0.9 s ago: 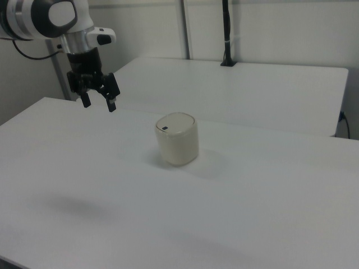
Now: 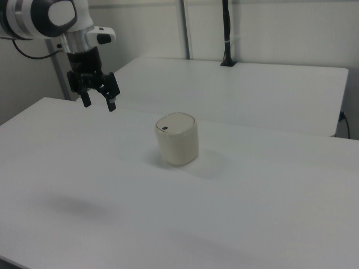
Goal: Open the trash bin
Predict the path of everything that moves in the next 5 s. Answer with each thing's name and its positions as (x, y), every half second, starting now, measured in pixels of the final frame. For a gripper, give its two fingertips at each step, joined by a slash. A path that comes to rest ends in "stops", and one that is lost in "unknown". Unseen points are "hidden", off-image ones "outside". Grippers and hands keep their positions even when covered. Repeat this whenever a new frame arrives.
gripper: (113, 109)/(90, 106) (106, 112)/(99, 111) (113, 107)/(112, 107) (146, 108)/(146, 107) (167, 115)/(167, 115) (171, 125)/(171, 125) (172, 125)/(171, 125) (162, 116)/(162, 116) (134, 103)/(134, 103) (111, 107)/(110, 107) (117, 111)/(102, 108)

